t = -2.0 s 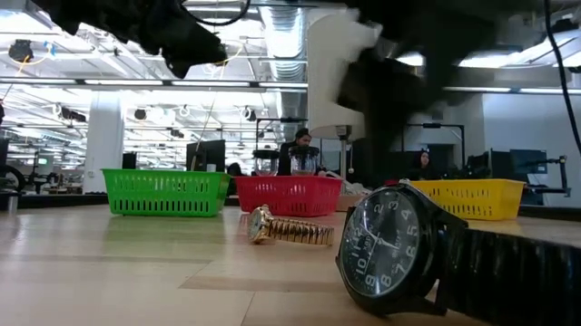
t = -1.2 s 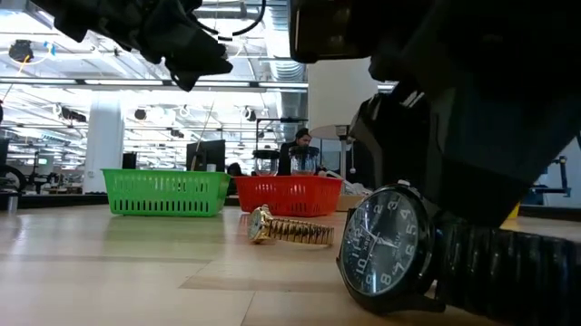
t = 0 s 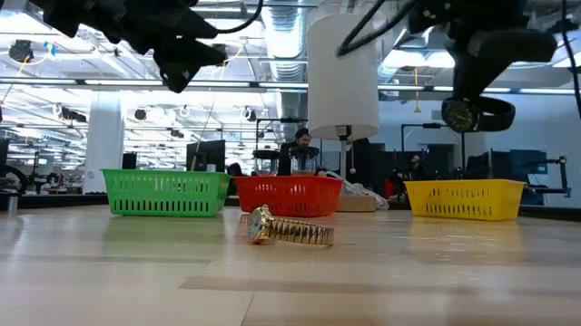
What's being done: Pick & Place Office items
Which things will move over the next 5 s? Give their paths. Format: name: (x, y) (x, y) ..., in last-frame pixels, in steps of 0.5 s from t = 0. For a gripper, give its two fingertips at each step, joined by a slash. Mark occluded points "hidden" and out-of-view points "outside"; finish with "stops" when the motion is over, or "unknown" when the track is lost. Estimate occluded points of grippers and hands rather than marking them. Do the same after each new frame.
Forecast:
black wristwatch: (478, 114) (475, 150) hidden hidden hidden hidden hidden hidden hidden hidden hidden
robot's left gripper: (224, 57)/(216, 35) (226, 68)/(219, 48) (228, 63)/(222, 43) (231, 59)/(224, 39) (243, 64)/(239, 47) (245, 61)/(241, 45) (245, 60)/(241, 44) (236, 50)/(228, 32) (223, 37)/(210, 16) stops
robot's right gripper: (456, 111)/(456, 111) (464, 153)/(465, 152) (466, 169)/(467, 167) (474, 189)/(476, 185) (442, 167)/(453, 159) (411, 150)/(421, 145) (374, 123)/(377, 122) (345, 110)/(348, 112) (305, 99)/(299, 101) (311, 89)/(301, 99) (309, 60)/(296, 74)

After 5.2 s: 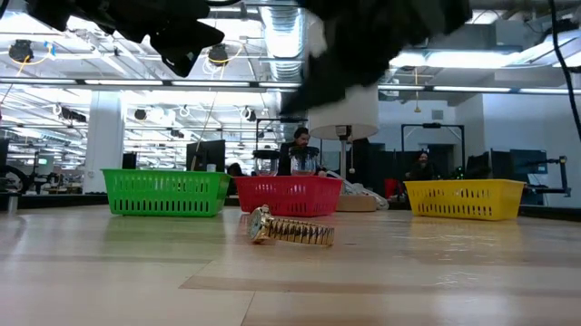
gold wristwatch: (290, 228) (290, 228) (290, 228) (273, 227) (328, 191) (383, 155) (410, 153) (432, 151) (439, 169) hidden hidden
robot's right gripper: (288, 98)/(279, 109) (279, 203)/(270, 204) (266, 236)/(261, 234) (262, 235)/(261, 234) (318, 180)/(318, 180) (369, 150)/(369, 150) (401, 148)/(401, 148) (430, 141)/(430, 141) (439, 165)/(440, 165) (443, 186)/(446, 183) (458, 192)/(465, 187)

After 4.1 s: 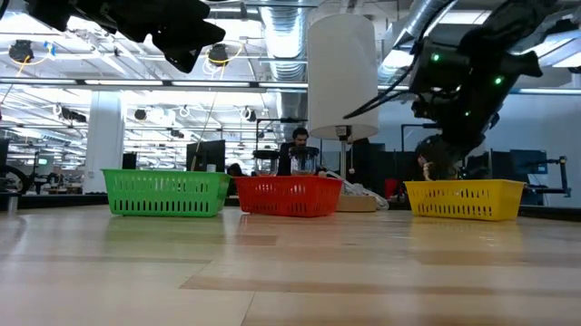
robot's left gripper: (223, 35)/(208, 16) (223, 35)/(208, 16) (223, 35)/(208, 16) (223, 35)/(209, 16) (223, 36)/(209, 15) (209, 19)/outside (131, 89)/(119, 72) outside outside outside outside
robot's right gripper: (438, 168)/(438, 168) (442, 185)/(447, 180) (464, 196)/(470, 191) (462, 197)/(467, 193) (421, 167)/(427, 166) (409, 113)/(404, 115) (424, 86)/(411, 91) (405, 94)/(400, 100) (414, 94)/(407, 101) (417, 91)/(410, 97) (417, 91)/(409, 98)

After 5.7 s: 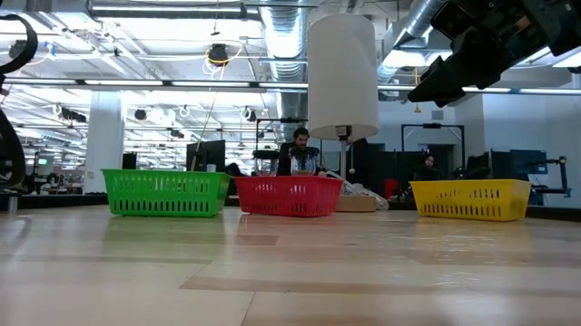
silver wristwatch with white dial: hidden hidden hidden (2, 147) (64, 108) (186, 56) (254, 46) (260, 46) stops
robot's left gripper: outside outside outside outside (93, 106)/(90, 106) (216, 48)/(216, 48) (264, 35)/(264, 34) (265, 35)/(266, 34) (266, 34)/(266, 33) (269, 28)/(269, 27) (269, 33)/(269, 32)
robot's right gripper: (417, 91)/(409, 97) (414, 87)/(407, 94) (404, 66)/(397, 74) (404, 66)/(397, 74) (404, 66)/(397, 74) (394, 39)/(387, 49) (389, 19)/(383, 30) outside/(376, 6) (325, 11)/(323, 23) (279, 21)/(275, 34) (266, 7)/(262, 21)

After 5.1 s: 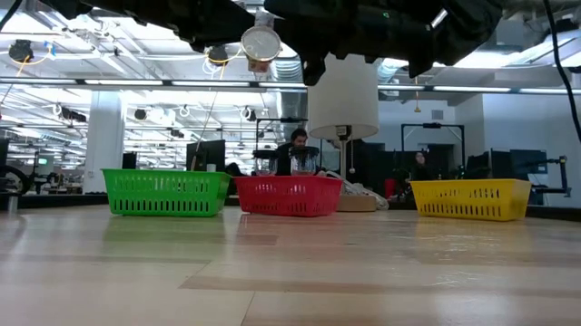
silver wristwatch with white dial: (261, 42) (262, 42) (263, 50) (264, 51) (264, 51) (276, 55) (282, 63) (313, 80) (362, 100) (410, 129) (445, 143)
robot's left gripper: (269, 34)/(270, 33) (271, 37)/(271, 36) (270, 37)/(271, 36) (270, 37)/(271, 36) (269, 41)/(273, 33) (267, 49)/(271, 42) stops
robot's right gripper: (266, 6)/(261, 21) (265, 10)/(262, 19) (264, 36)/(264, 37) (264, 38)/(264, 39) (264, 38)/(264, 39) (274, 36)/(274, 37) (276, 43)/(276, 44) (302, 58)/(302, 59) (348, 77)/(348, 77) (396, 124)/(396, 124) (431, 123)/(432, 123)

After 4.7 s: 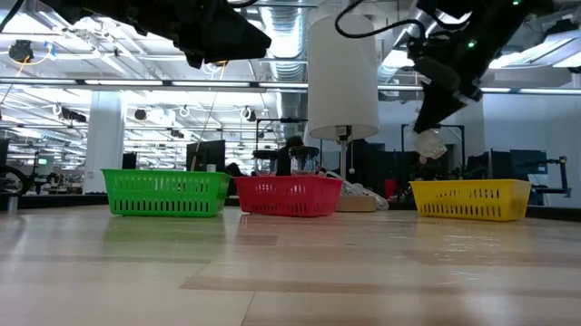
silver wristwatch with white dial: (428, 143) (457, 143) (469, 153) (465, 164) (455, 167) hidden hidden hidden hidden hidden hidden
robot's left gripper: (266, 52)/(270, 44) (265, 53)/(270, 45) (265, 53)/(270, 45) (266, 53)/(270, 45) (269, 57)/(275, 50) (270, 57)/(276, 50) (270, 56)/(275, 50) (250, 21)/(250, 21) (176, 7)/(176, 7) (147, 16)/(147, 16) (149, 38)/(149, 38)
robot's right gripper: (413, 132)/(415, 132) (443, 128)/(444, 128) (458, 138)/(459, 138) (454, 148)/(455, 148) (445, 156)/(447, 157) (444, 162)/(452, 164) (429, 127)/(431, 128) (452, 39)/(452, 39) (456, 21)/(456, 21) (455, 46)/(455, 46) (459, 60)/(459, 60)

